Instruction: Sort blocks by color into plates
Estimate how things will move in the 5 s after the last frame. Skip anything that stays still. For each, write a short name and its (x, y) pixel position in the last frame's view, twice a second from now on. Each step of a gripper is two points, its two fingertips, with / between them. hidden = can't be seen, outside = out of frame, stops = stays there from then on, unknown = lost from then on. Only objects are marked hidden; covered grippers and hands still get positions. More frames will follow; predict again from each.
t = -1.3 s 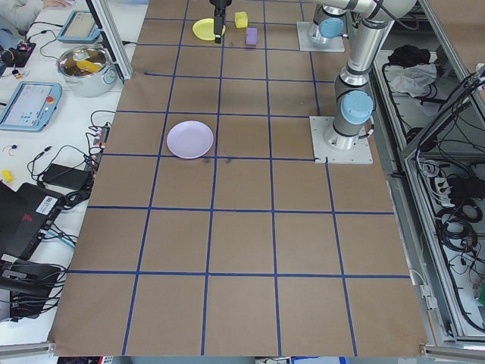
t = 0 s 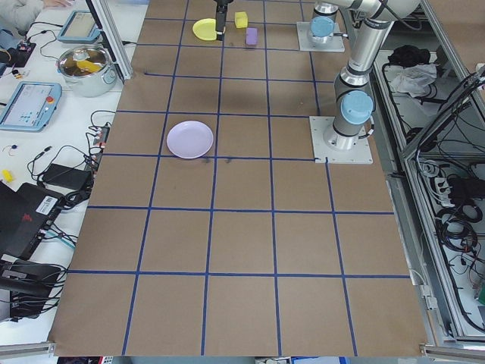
yellow block: (241, 20) (241, 20) (241, 20) (241, 19) (240, 17) (239, 15) (232, 16) (221, 20) (212, 23) stops
right gripper: outside outside outside (239, 17)/(238, 12) (239, 17)/(238, 11) (240, 17)/(239, 11) (233, 18)/(232, 12) (222, 21)/(221, 15) (214, 24)/(213, 17) (225, 24)/(224, 17) (236, 24)/(235, 16)

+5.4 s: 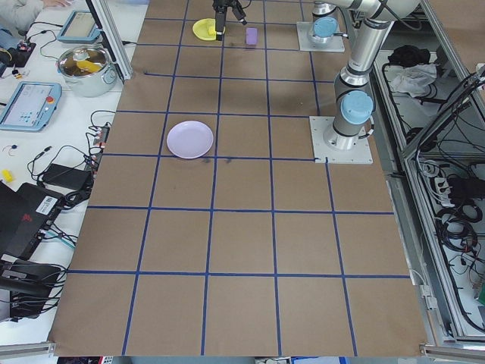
purple block: (252, 36) (252, 36) (251, 36) (246, 33) (240, 29) (238, 39) (237, 58) (236, 77) (234, 86) (232, 89) (229, 93)
right gripper: (245, 24)/(244, 16) (247, 30)/(246, 22) (248, 36)/(248, 28) (244, 34)/(244, 26) (240, 32)/(240, 24) (237, 43)/(238, 35) (236, 62)/(238, 54) (234, 81)/(238, 72) (230, 77)/(234, 69) (225, 62)/(230, 54) (220, 47)/(225, 39)

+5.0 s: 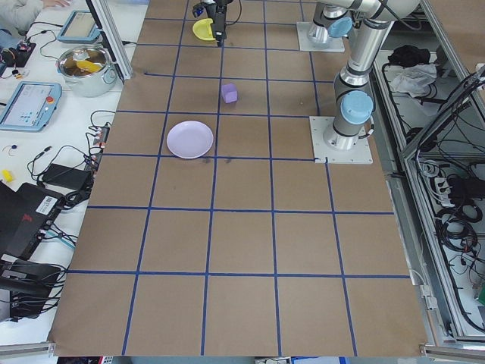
right gripper: (220, 46)/(225, 38) (221, 26)/(225, 18) (222, 11)/(225, 5) outside outside outside outside outside outside outside outside

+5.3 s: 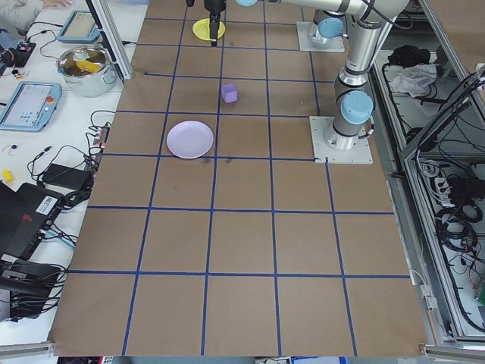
purple block: (229, 93) (229, 93) (229, 93) (229, 93) (229, 93) (229, 93) (229, 92) (229, 92) (230, 93) (211, 101) (191, 110)
left gripper: (214, 46)/(214, 40) (222, 63)/(222, 57) (227, 78)/(227, 71) (227, 87)/(227, 79) (227, 96)/(227, 87) (228, 99)/(227, 90) (229, 98)/(227, 89) (230, 96)/(228, 89) (230, 98)/(228, 90) (210, 106)/(210, 98) (190, 114)/(189, 106)

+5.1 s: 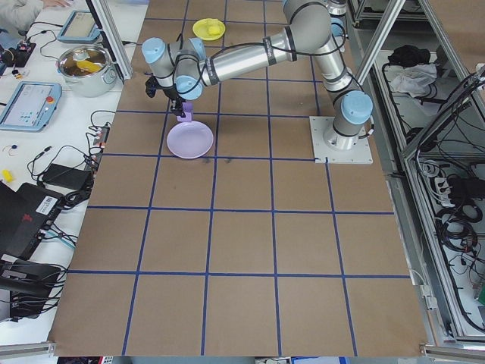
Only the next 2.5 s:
purple block: (185, 112) (185, 126) (185, 134) stops
left gripper: (183, 117)/(183, 108) (183, 131)/(183, 122) (183, 140)/(184, 130) (184, 141)/(185, 131) (185, 121)/(187, 108) (185, 100)/(188, 85)

